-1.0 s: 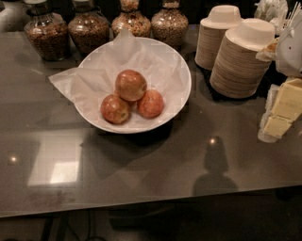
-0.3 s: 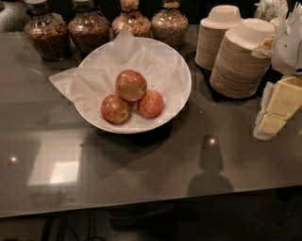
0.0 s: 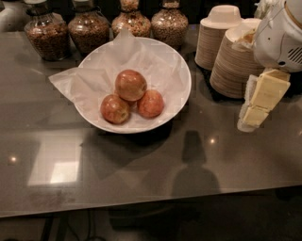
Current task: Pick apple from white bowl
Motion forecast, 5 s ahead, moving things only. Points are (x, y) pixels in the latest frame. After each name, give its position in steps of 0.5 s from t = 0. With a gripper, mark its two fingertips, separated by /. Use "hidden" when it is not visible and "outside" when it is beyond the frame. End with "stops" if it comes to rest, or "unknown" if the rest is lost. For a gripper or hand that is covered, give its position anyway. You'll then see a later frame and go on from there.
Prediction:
robot gripper: (244, 128)/(234, 47) (238, 126)/(231, 47) (220, 120)/(221, 48) (198, 112)/(200, 44) (176, 104)/(178, 40) (157, 100)/(158, 38) (145, 104)/(140, 40) (138, 100)/(134, 54) (135, 100)/(131, 61) (132, 102)/(128, 66) (130, 103)/(127, 68)

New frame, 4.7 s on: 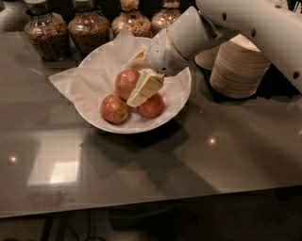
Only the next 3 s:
red apple: (131, 85) (131, 86) (131, 86) (131, 86) (132, 84) (138, 81) (148, 82)
robot gripper: (131, 103)/(127, 67) (130, 102)/(127, 69) (129, 102)/(126, 70) (128, 101)/(125, 70) (128, 100)/(126, 69) (134, 98)/(130, 66) (145, 102)/(139, 66)

